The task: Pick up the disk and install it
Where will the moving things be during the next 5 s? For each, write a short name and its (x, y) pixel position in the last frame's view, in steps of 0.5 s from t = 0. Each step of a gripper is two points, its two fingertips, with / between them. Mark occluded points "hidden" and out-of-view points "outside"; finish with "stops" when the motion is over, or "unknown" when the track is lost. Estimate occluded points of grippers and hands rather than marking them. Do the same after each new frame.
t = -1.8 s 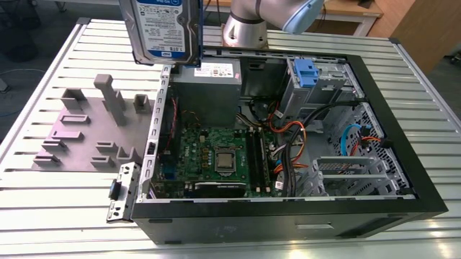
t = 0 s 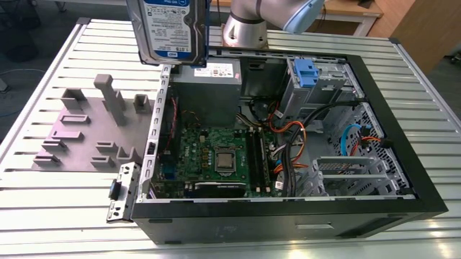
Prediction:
hard disk in blue caddy: (168, 23) (170, 23) (172, 23) (175, 23) (178, 24) (180, 26) (182, 28) (184, 33) (203, 34) (216, 34) (224, 35)
gripper: outside outside outside outside outside outside outside outside/(154, 6) outside/(171, 7) outside/(189, 8) outside/(198, 9)

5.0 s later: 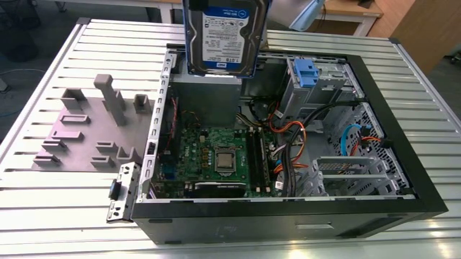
hard disk in blue caddy: (224, 35) (228, 36) (237, 37) (241, 43) (256, 45) (267, 47) (276, 47) stops
gripper: outside/(198, 9) outside/(200, 9) (212, 0)/(212, 11) (216, 7)/(215, 19) (227, 12)/(227, 23) (244, 14)/(244, 25) (252, 15)/(254, 26) stops

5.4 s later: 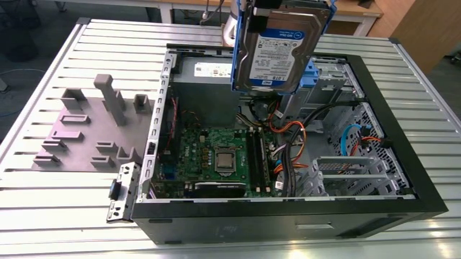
hard disk in blue caddy: (277, 51) (278, 52) (278, 52) (278, 53) (279, 54) (279, 55) (279, 56) (279, 56) (280, 58) (281, 61) (284, 68)
gripper: (253, 18)/(255, 30) (253, 18)/(255, 30) (253, 19)/(255, 31) (253, 19)/(255, 31) (254, 20)/(255, 32) (254, 21)/(255, 33) (254, 22)/(255, 34) (254, 22)/(255, 34) (254, 23)/(256, 35) (255, 26)/(256, 39) (256, 32)/(257, 45)

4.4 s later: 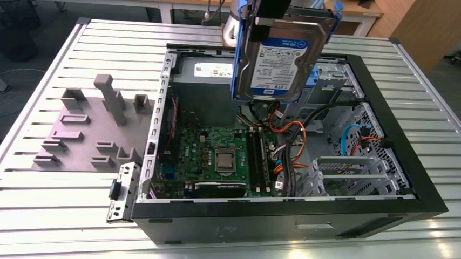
hard disk in blue caddy: (281, 60) (283, 67) (286, 74) (289, 81) (295, 85) (306, 87) (317, 89) (321, 89) (323, 92) (329, 98) (337, 105)
gripper: (255, 25)/(256, 38) (256, 31)/(257, 44) (257, 39)/(259, 53) (259, 49)/(261, 64) (263, 53)/(266, 69) (276, 55)/(279, 71) (289, 57)/(293, 73) (296, 58)/(300, 73) (296, 58)/(300, 74) (299, 67)/(303, 83) (309, 73)/(314, 90)

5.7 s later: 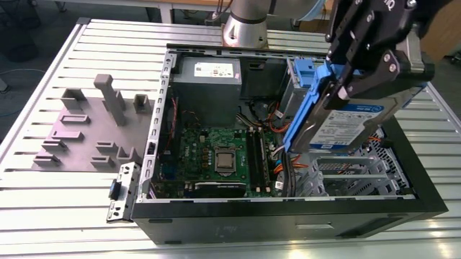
hard disk in blue caddy: (349, 117) (361, 123) (373, 127) (384, 130) (387, 134) (387, 137) (384, 141) (382, 144) (381, 145) (371, 154) (347, 173)
gripper: (323, 85)/(329, 102) (334, 93)/(340, 111) (350, 97)/(357, 115) (363, 100)/(371, 118) (369, 104)/(377, 122) (369, 110)/(377, 128) (367, 113)/(375, 131) (365, 117)/(372, 134) (364, 118)/(371, 136) (364, 118)/(371, 136) (360, 119)/(369, 141)

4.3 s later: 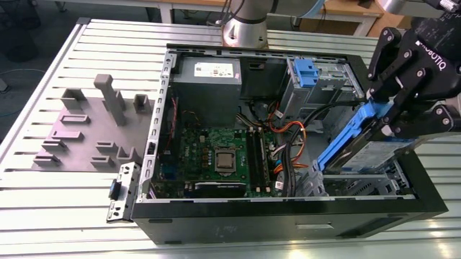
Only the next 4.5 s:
hard disk in blue caddy: (380, 146) (356, 165) (342, 177) stops
gripper: (364, 118)/(371, 136) (362, 117)/(371, 140) (358, 122)/(367, 144) (356, 129)/(362, 144) (355, 140)/(355, 141) (352, 144)/(352, 144) (349, 148)/(349, 148) (346, 151)/(346, 151) (344, 154)/(344, 154) (343, 154)/(343, 155)

